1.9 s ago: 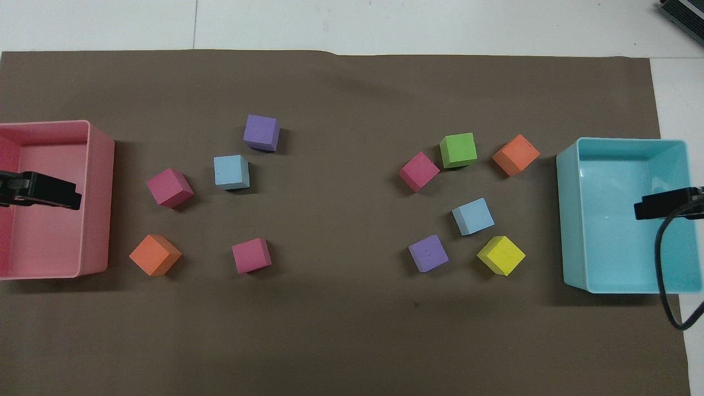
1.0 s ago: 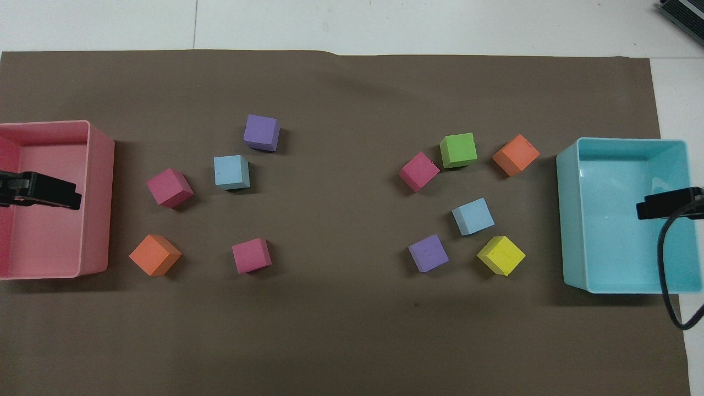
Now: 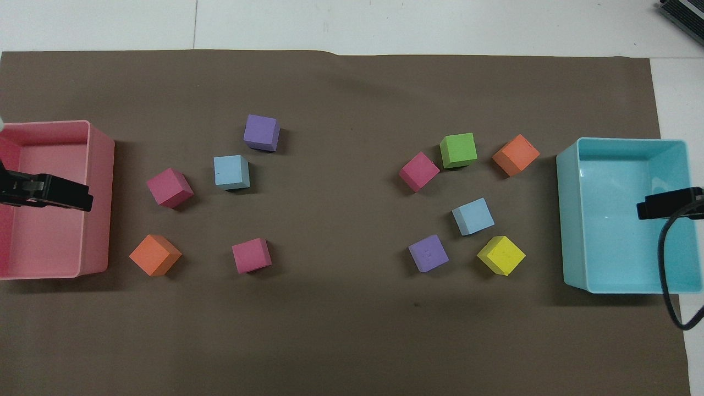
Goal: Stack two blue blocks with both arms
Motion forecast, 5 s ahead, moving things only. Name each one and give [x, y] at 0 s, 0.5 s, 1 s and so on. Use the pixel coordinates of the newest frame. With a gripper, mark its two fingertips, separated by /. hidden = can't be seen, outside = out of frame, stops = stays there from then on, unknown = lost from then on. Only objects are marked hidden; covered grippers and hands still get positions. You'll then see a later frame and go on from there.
robot's right gripper: outside/[644, 210] [702, 213]/[637, 217] [644, 203]/[586, 210] [569, 189]/[520, 200] [528, 191]/[486, 204] [508, 204]/[470, 217] [497, 212]/[462, 226] [498, 209]/[463, 224] [498, 206]/[463, 221] [494, 213]/[460, 228] [488, 217]/[462, 229]

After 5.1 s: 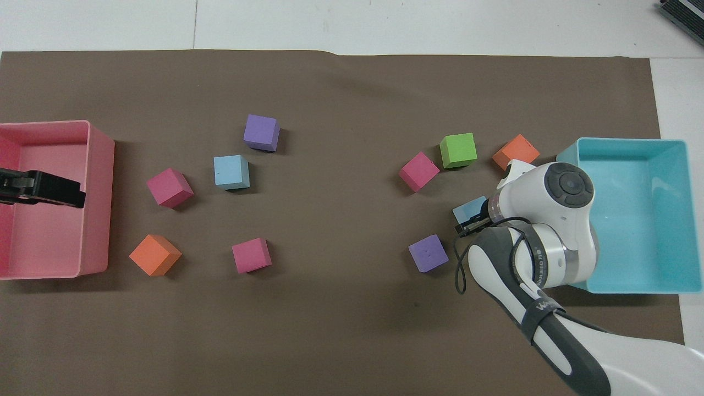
light blue block: [473, 213] [476, 200] [460, 186] hidden hidden hidden hidden hidden hidden [342, 210] [342, 210]
robot's left gripper: [77, 199]/[10, 197] [77, 199]/[10, 197] [77, 199]/[10, 197] [77, 199]/[10, 197] [74, 199]/[8, 197] [77, 199]/[10, 197] [77, 196]/[10, 196] [87, 174]/[22, 174] [131, 138]/[75, 138] [191, 124]/[142, 125] [230, 138]/[187, 140]
robot's right gripper: [485, 218]/[465, 227] [488, 205]/[466, 211] [474, 194]/[451, 195] [416, 196]/[392, 197] [370, 205]/[347, 205] [357, 213]/[335, 214] [356, 214]/[334, 217] [353, 219]/[332, 221] [356, 219]/[331, 222] [373, 201]/[331, 202] [401, 186]/[361, 181]

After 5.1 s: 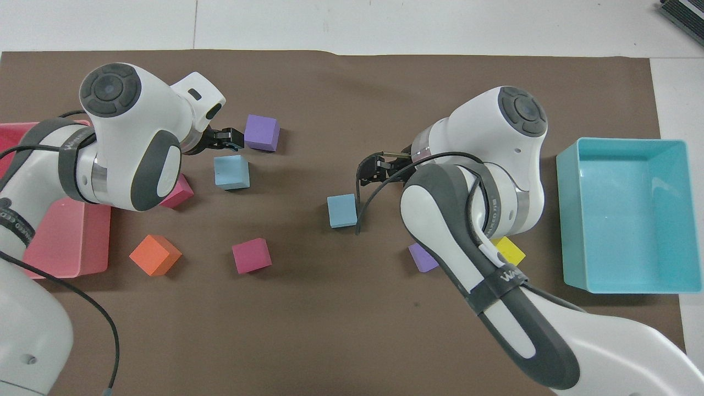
light blue block: [231, 172] [231, 172] [231, 172] [231, 172] [231, 172] [228, 170] [220, 162] [271, 175] [320, 191] hidden hidden
robot's left gripper: [232, 144]/[190, 146] [237, 152]/[196, 154] [251, 162]/[213, 167] [247, 164]/[208, 169] [246, 164]/[211, 169] [239, 164]/[216, 166] [222, 149]/[195, 152] [284, 167]/[257, 169] [330, 184]/[304, 188] [361, 197]/[337, 201] [360, 192]/[335, 196]
robot's right gripper: [404, 187]/[365, 181] [392, 203]/[360, 191] [385, 209]/[367, 200] [378, 207]/[377, 207] stops

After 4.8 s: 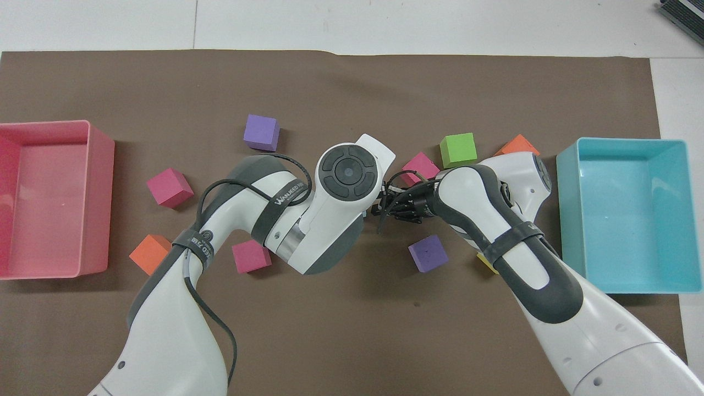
robot's left gripper: [360, 195]/[335, 199] [360, 192]/[335, 197] [357, 196]/[332, 200] [356, 198]/[330, 202] [365, 198]/[323, 202] [354, 185]/[310, 191] [253, 171]/[200, 174] [141, 160]/[85, 162] [104, 189]/[43, 190] [93, 177]/[31, 177] [95, 175]/[33, 175]
robot's right gripper: [374, 211]/[374, 211] [374, 211]/[374, 211] [374, 211]/[374, 211] [374, 211]/[374, 210] [374, 210]/[374, 210] [375, 210]/[375, 210] [377, 203]/[377, 203] [405, 195]/[403, 194] [455, 186]/[429, 184] [506, 166]/[463, 170] [563, 152]/[515, 152]

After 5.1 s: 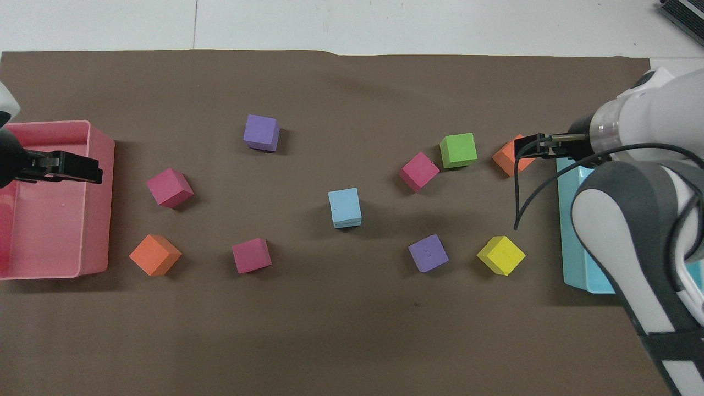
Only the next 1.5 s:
robot's left gripper: [95, 175]/[33, 175] [98, 193]/[37, 193] [96, 192]/[35, 191] [97, 186]/[36, 184]
robot's right gripper: [572, 152]/[523, 152] [640, 163]/[584, 160] [673, 180]/[614, 176] outside/[643, 194]

